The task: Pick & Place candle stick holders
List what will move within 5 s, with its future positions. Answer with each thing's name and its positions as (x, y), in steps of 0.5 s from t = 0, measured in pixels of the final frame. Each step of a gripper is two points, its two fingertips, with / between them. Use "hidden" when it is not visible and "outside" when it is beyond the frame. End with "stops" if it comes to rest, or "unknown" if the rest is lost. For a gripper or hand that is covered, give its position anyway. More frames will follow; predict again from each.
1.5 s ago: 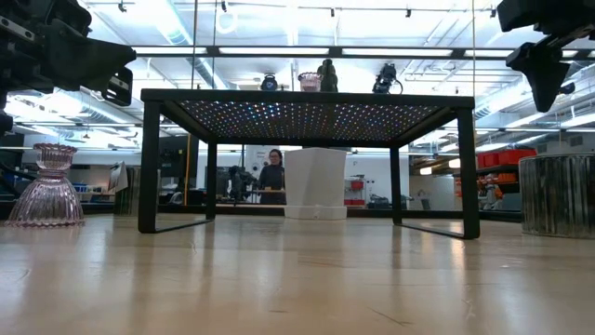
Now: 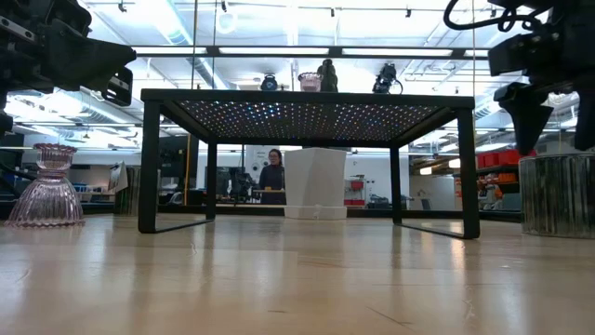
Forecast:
ribbed silver cylindrical candle holder: (565, 195) (566, 195) (568, 195) (569, 195) (569, 195) (569, 195) (567, 187) (560, 144) (549, 96) (509, 62) (450, 50)
robot's right gripper: (574, 154)/(522, 156) (576, 168)/(527, 166) (579, 169)/(534, 171) (574, 177)/(538, 179) (574, 177)/(538, 179) (573, 177)/(539, 178) (571, 175)/(538, 176) (565, 121)/(533, 138) (561, 67)/(527, 95) (517, 34)/(480, 65) (458, 19)/(424, 50)

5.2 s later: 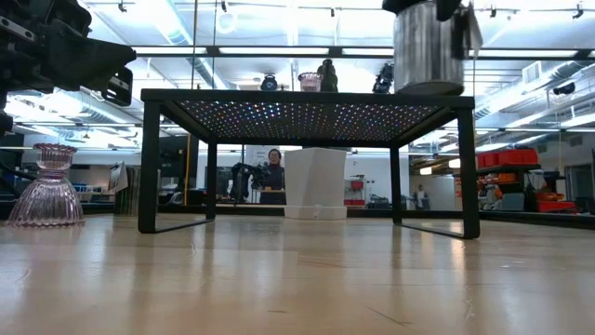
ribbed silver cylindrical candle holder: (429, 48) (390, 45) (352, 42) (327, 47) (315, 51) (311, 56) stops
robot's right gripper: (439, 25)/(407, 51) (413, 18)/(387, 48) (361, 9)/(342, 39) (334, 23)/(317, 50) (320, 24)/(305, 51) (314, 32)/(301, 58) (309, 30)/(297, 57) (311, 31)/(300, 60) (316, 19)/(305, 50) (318, 11)/(307, 44) outside/(316, 19)

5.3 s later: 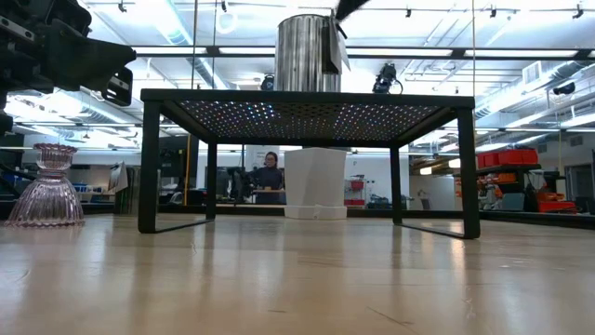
robot's right gripper: outside/(337, 23) (459, 33)/(421, 61) (556, 69)/(489, 91) outside/(536, 92) outside/(585, 82) outside outside outside outside outside outside

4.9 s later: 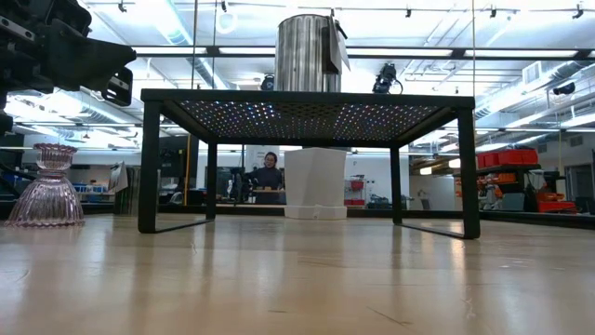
clear glass candlestick holder: hidden hidden hidden hidden (556, 7) (483, 29) (420, 49) (402, 67) (377, 89) (375, 96) (374, 98)
robot's right gripper: outside outside outside outside outside outside/(454, 10) (426, 28)/(408, 42) (407, 49)/(391, 60) (371, 76)/(365, 83) (368, 87)/(364, 95) (367, 87)/(363, 96)

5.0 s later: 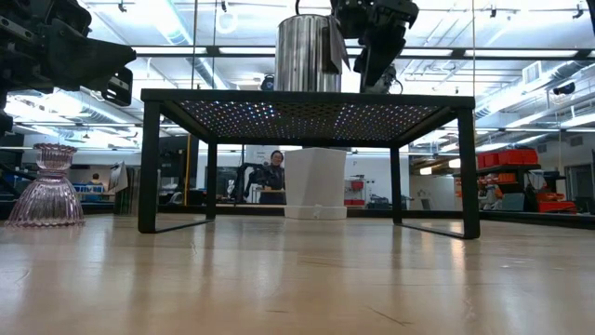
robot's right gripper: (367, 87)/(363, 96) (362, 89)/(358, 98) (362, 89)/(359, 98) (361, 87)/(357, 99) (363, 80)/(357, 95) (368, 48)/(360, 66) (380, 19)/(370, 39) outside/(351, 9) outside/(341, 15) outside/(341, 20) (352, 1)/(342, 23)

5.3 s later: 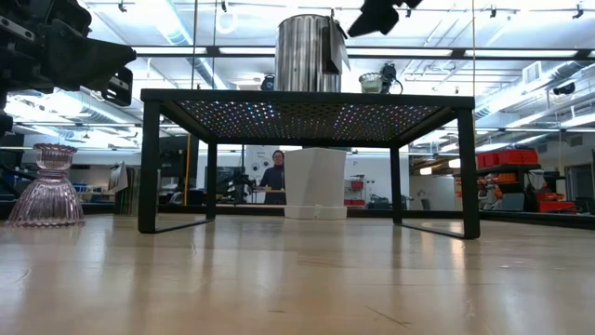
robot's right gripper: (358, 14)/(349, 34) (386, 43)/(379, 55) (399, 53)/(394, 60) (413, 56)/(409, 60) (428, 63)/(428, 64) (440, 61)/(439, 61) (458, 69)/(458, 69) (471, 69)/(470, 70) (478, 61)/(477, 62) (483, 50)/(483, 50) (487, 55)/(487, 55)

